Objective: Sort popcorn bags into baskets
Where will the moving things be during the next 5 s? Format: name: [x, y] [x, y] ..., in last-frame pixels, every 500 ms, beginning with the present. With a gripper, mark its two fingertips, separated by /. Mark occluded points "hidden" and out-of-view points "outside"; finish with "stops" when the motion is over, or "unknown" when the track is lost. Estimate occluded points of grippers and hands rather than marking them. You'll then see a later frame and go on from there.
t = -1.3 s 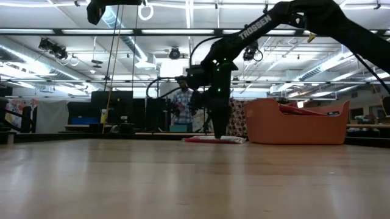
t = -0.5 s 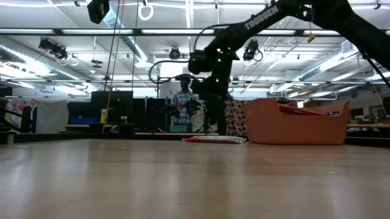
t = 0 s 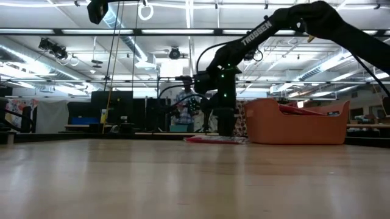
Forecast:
red popcorn bag: [216, 139] [204, 141] [192, 143] [180, 145] [180, 145] [182, 145] [183, 145] [189, 145] [194, 133] stops
robot's left gripper: outside outside [102, 25]/[100, 21] [123, 89]/[122, 86] [143, 122]/[135, 129] [150, 136]/[139, 146] [148, 141]/[138, 148] [140, 155]/[139, 155] [155, 126]/[154, 126] stops
robot's right gripper: [228, 142]/[229, 141] [211, 109]/[210, 113] [217, 97]/[219, 100] [228, 55]/[230, 58] [231, 34]/[233, 39] [227, 34]/[229, 38] [225, 32]/[227, 36] [225, 30]/[227, 35] [232, 49]/[231, 55] [234, 71]/[229, 80] [225, 91]/[220, 95]

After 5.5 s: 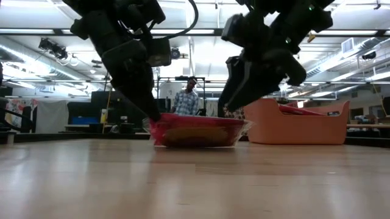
red popcorn bag: [197, 130] [198, 127] [206, 114] [220, 95] [248, 86] [280, 80] [287, 69] [302, 70] [311, 83] [319, 96] [310, 105]
robot's left gripper: [160, 120]/[160, 120] [171, 112]/[171, 112] [176, 108]/[176, 107] [166, 72]/[167, 63] [165, 58]/[166, 49] stops
robot's right gripper: [227, 108]/[219, 103] [237, 126]/[230, 119] [231, 124]/[230, 123] [244, 94]/[244, 94] [278, 54]/[278, 56] [297, 49]/[298, 51] [303, 59]/[304, 60] [313, 61]/[314, 62] [321, 68]/[322, 69] [329, 82]/[330, 83] [313, 92]/[314, 93]

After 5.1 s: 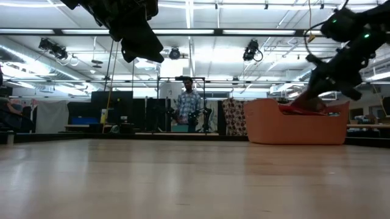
robot's left gripper: [163, 60]/[163, 50] [160, 58]/[160, 46] [155, 43]/[152, 27] [135, 22]/[133, 9] [125, 18]/[123, 6] [122, 24]/[121, 13] [114, 58]/[113, 47] [102, 47]/[102, 47] [99, 53]/[99, 53] [98, 62]/[98, 60] [98, 59]/[98, 58]
robot's right gripper: [306, 97]/[308, 98] [277, 94]/[282, 101] [265, 46]/[267, 60] [279, 38]/[280, 47] [284, 22]/[284, 29] [295, 22]/[295, 28] [305, 49]/[305, 50] [313, 7]/[312, 9] [314, 24]/[313, 26] [311, 47]/[310, 49] [313, 47]/[311, 48]

